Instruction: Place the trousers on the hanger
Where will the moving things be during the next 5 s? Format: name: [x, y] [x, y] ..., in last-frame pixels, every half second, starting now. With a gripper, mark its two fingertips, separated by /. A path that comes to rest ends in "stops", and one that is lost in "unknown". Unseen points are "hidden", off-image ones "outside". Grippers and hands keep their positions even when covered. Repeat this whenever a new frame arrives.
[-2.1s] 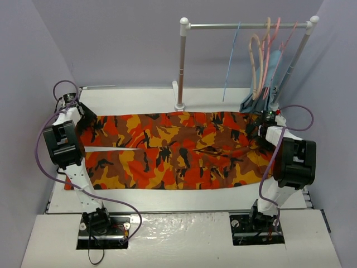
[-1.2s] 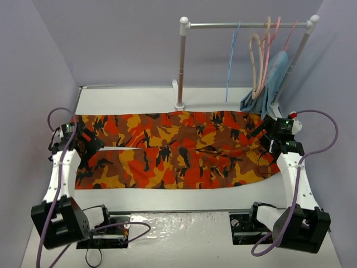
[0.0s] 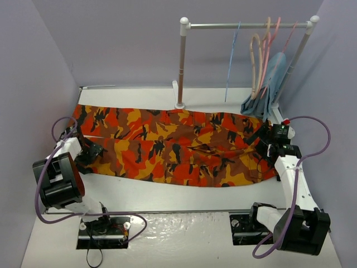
orange camouflage trousers: [174, 146] [174, 146] [174, 146] [174, 146] [174, 146] [174, 145] [174, 136] [178, 145] [176, 140] [180, 135] [182, 133]
robot's left gripper: [90, 172]/[100, 158] [91, 171]/[95, 165] [93, 167]/[93, 167] [90, 161]/[90, 161] [90, 159]/[90, 159] [90, 158]/[90, 158] [76, 145]/[76, 145] [67, 155]/[67, 155] [81, 132]/[81, 132] [89, 118]/[89, 118] [98, 111]/[98, 111]
robot's right gripper: [248, 143]/[263, 156] [247, 147]/[262, 161] [247, 152]/[261, 166] [248, 168]/[260, 184] [248, 171]/[258, 187] [253, 174]/[253, 174] [265, 150]/[265, 150] [271, 155]/[272, 156] [263, 143]/[264, 144] [262, 129]/[262, 129] [258, 126]/[259, 127]

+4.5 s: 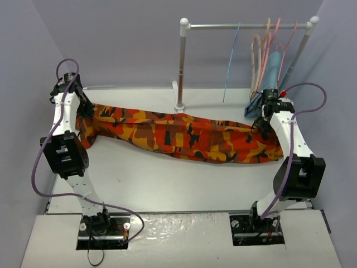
orange camouflage trousers: [180, 135] [183, 133] [185, 130] [187, 129] [185, 129] [183, 129] [180, 133] [175, 146] stops
robot's left gripper: [90, 117]/[90, 117] [99, 111]/[99, 111] [103, 100]/[103, 100] [98, 94]/[111, 89] [113, 116]/[124, 112] [118, 122]/[126, 119] [112, 135]/[119, 132] [104, 153]/[114, 149] [80, 148]/[91, 141] [74, 157]/[85, 146] [84, 151]/[84, 151]
robot's right gripper: [262, 129]/[262, 129] [258, 126]/[258, 126] [258, 117]/[261, 120] [256, 114]/[268, 124] [223, 126]/[237, 132] [211, 136]/[224, 140] [214, 142]/[227, 147] [226, 148]/[241, 153] [205, 142]/[220, 143] [200, 149]/[214, 149] [199, 151]/[214, 151]

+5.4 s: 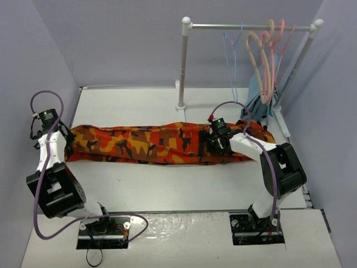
orange camouflage trousers: [172, 144] [172, 145] [172, 145] [175, 146] [186, 151] stops
robot's left gripper: [69, 143]/[69, 143] [56, 162]/[70, 152] [74, 133]/[89, 125] [112, 155]/[126, 149] [122, 157]/[136, 152] [87, 131]/[100, 123] [98, 141]/[108, 133] [104, 143]/[108, 139] [104, 138]/[106, 136] [105, 133]/[105, 133] [102, 127]/[105, 125]
robot's right gripper: [199, 152]/[214, 152] [199, 152]/[214, 153] [186, 147]/[200, 144] [202, 147]/[216, 149] [225, 155]/[239, 161] [211, 147]/[226, 149] [209, 148]/[225, 149] stops

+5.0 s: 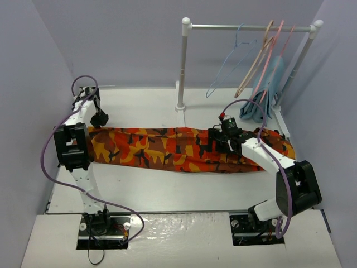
robot's left gripper: [102, 127]/[105, 125] [79, 123]/[88, 117] [80, 133]/[90, 129] [83, 137]/[92, 134] [81, 138]/[91, 135] [87, 137]/[87, 137] [82, 130]/[82, 129] [78, 122]/[78, 122] [81, 125]/[81, 125] stops
robot's right gripper: [208, 149]/[223, 150] [206, 150]/[221, 150] [203, 150]/[218, 150] [202, 152]/[216, 152] [201, 152]/[215, 152] [201, 153]/[215, 152] [201, 153]/[215, 153] [202, 155]/[216, 155] [198, 156]/[211, 154] [167, 136]/[175, 129] [166, 140]/[173, 134]

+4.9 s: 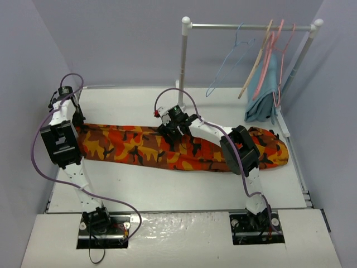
orange camouflage trousers: [181, 148] [181, 148] [181, 148] [181, 147] [181, 147] [180, 146] [180, 146] [180, 146] [177, 148] [162, 156] [161, 158]
robot's left gripper: [79, 127]/[79, 126] [79, 127]/[79, 126] [80, 126]/[80, 126] [79, 126]/[79, 126] [77, 125]/[78, 125] [77, 122]/[77, 122] [75, 124]/[80, 123] [72, 122]/[87, 117] [83, 144]/[95, 136] [72, 151]/[84, 141] [106, 142]/[121, 135]
robot's right gripper: [166, 140]/[173, 134] [168, 139]/[174, 133] [171, 138]/[171, 138] [172, 131]/[172, 131] [172, 126]/[172, 126] [171, 126]/[171, 126] [171, 130]/[175, 126] [172, 124]/[181, 118] [185, 160]/[195, 157] [165, 173]/[174, 167] [204, 142]/[216, 143]

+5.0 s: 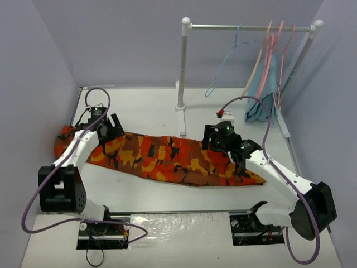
orange camouflage trousers: [161, 158] [165, 156] [172, 152] [172, 152] [172, 151] [172, 151] [172, 151] [172, 151] [173, 151] [176, 151] [176, 151]
robot's left gripper: [106, 142]/[121, 135] [105, 153]/[119, 147] [103, 149]/[117, 143] [112, 142]/[126, 136] [112, 145]/[125, 137] [112, 145]/[124, 136] [112, 145]/[124, 136] [110, 145]/[123, 137] [108, 147]/[121, 139] [111, 150]/[123, 142] [101, 149]/[115, 141]
robot's right gripper: [204, 142]/[216, 143] [241, 154]/[250, 162] [252, 140]/[259, 148] [234, 130]/[235, 131] [238, 142]/[238, 142] [253, 129]/[253, 129] [259, 138]/[259, 138] [228, 134]/[228, 134] [231, 156]/[236, 162] [254, 148]/[259, 155] [253, 140]/[260, 147]

